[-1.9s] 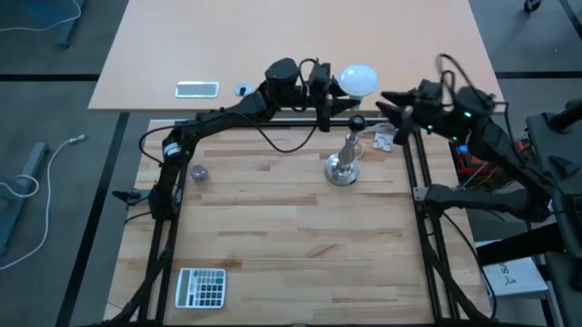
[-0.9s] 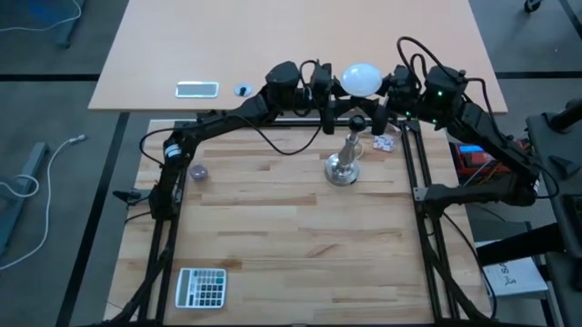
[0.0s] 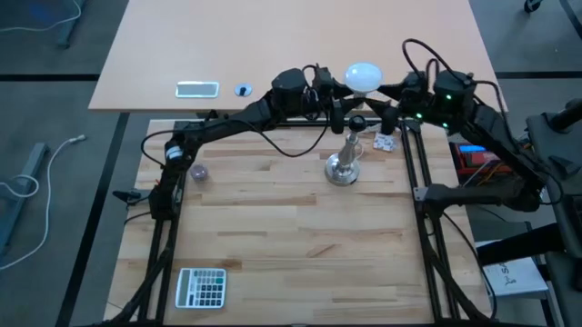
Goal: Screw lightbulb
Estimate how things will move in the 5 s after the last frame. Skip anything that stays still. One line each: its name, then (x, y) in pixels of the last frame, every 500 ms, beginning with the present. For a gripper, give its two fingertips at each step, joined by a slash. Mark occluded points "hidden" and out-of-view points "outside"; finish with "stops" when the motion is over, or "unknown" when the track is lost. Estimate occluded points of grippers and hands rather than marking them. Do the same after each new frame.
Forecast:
white lightbulb: (363, 80) (360, 70) (358, 74) (344, 70) (335, 73) (341, 87) (343, 96) (339, 95) (331, 99) stops
silver lamp base with socket: (346, 158) (346, 158) (346, 158) (336, 159) (327, 161) stops
robot's left gripper: (361, 89)/(364, 97) (360, 79)/(363, 87) (356, 83)/(360, 91) (339, 77)/(344, 86) (325, 80)/(328, 89) (339, 93)/(341, 102) (341, 103)/(343, 112) (334, 106)/(337, 114) (332, 108)/(335, 116) (334, 110)/(337, 118) (332, 112)/(336, 122)
robot's right gripper: (368, 98)/(377, 87) (379, 132)/(385, 129) (360, 144)/(360, 144) (346, 149)/(346, 149) (331, 154)/(331, 154) (348, 135)/(348, 135) (357, 133)/(357, 133) stops

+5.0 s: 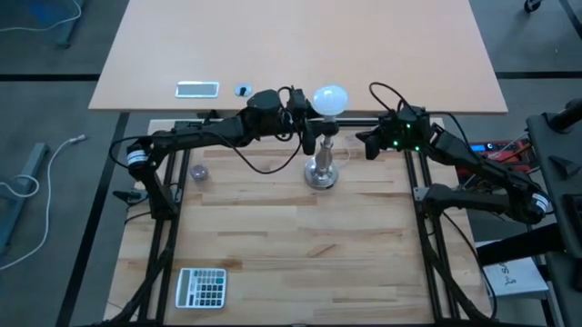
robot's right gripper: (356, 134)/(356, 134) (354, 123)/(354, 123) (348, 107)/(349, 99) (336, 115)/(336, 103) (331, 118)/(330, 106) (329, 115)/(329, 107) (334, 113)/(334, 106) (339, 110)/(339, 108) (348, 103)/(348, 103) (357, 83)/(357, 83) (340, 96)/(340, 96)

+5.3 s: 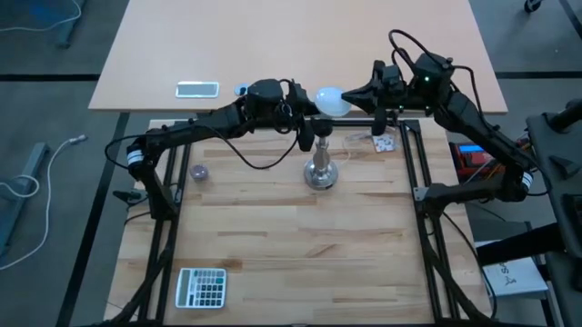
robot's left gripper: (330, 110)/(333, 120) (330, 109)/(333, 119) (331, 109)/(334, 118) (332, 110)/(336, 120) (325, 114)/(331, 127) (314, 103)/(319, 116) (311, 89)/(318, 102) (319, 91)/(325, 102) stops
robot's right gripper: (341, 97)/(341, 97) (341, 95)/(341, 95) (341, 95)/(341, 95) (341, 95)/(341, 95) (341, 95)/(341, 95) (341, 96)/(341, 96) (341, 97)/(341, 97) (341, 96)/(341, 96) (349, 88)/(349, 88) (357, 81)/(357, 81) (355, 92)/(355, 92)

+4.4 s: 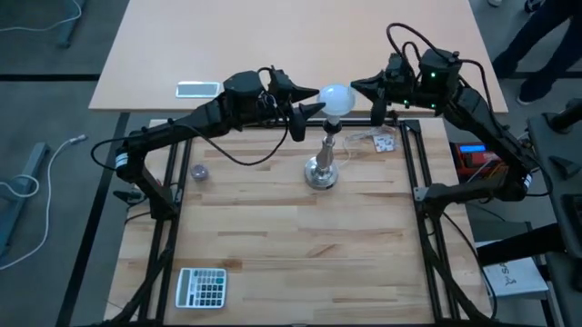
robot's left gripper: (319, 92)/(325, 103) (319, 92)/(325, 104) (318, 89)/(323, 99) (319, 91)/(323, 101) (319, 89)/(323, 98) (319, 86)/(323, 94) (319, 84)/(323, 92) (308, 88)/(312, 96) (314, 91)/(317, 98) (314, 88)/(318, 95) (313, 93)/(317, 104)
robot's right gripper: (353, 83)/(353, 83) (354, 91)/(354, 91) (355, 96)/(355, 96) (349, 98)/(349, 98) (351, 102)/(351, 102) (353, 99)/(353, 99) (365, 77)/(365, 77) (352, 84)/(352, 84) (351, 86)/(351, 86) (350, 90)/(350, 90) (350, 91)/(350, 91)

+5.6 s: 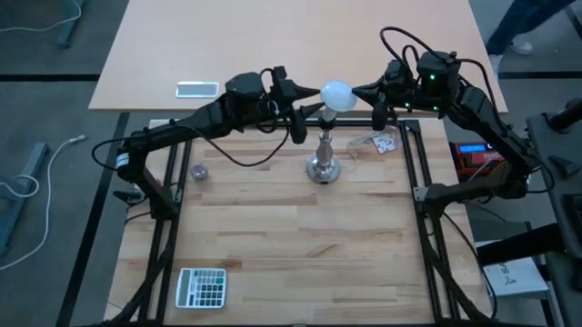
robot's left gripper: (320, 92)/(324, 102) (319, 95)/(323, 105) (317, 91)/(322, 101) (317, 91)/(321, 100) (310, 81)/(315, 92) (311, 81)/(316, 91) (311, 79)/(317, 90) (313, 85)/(318, 95) (314, 83)/(319, 93) (314, 80)/(320, 91) (319, 85)/(325, 94)

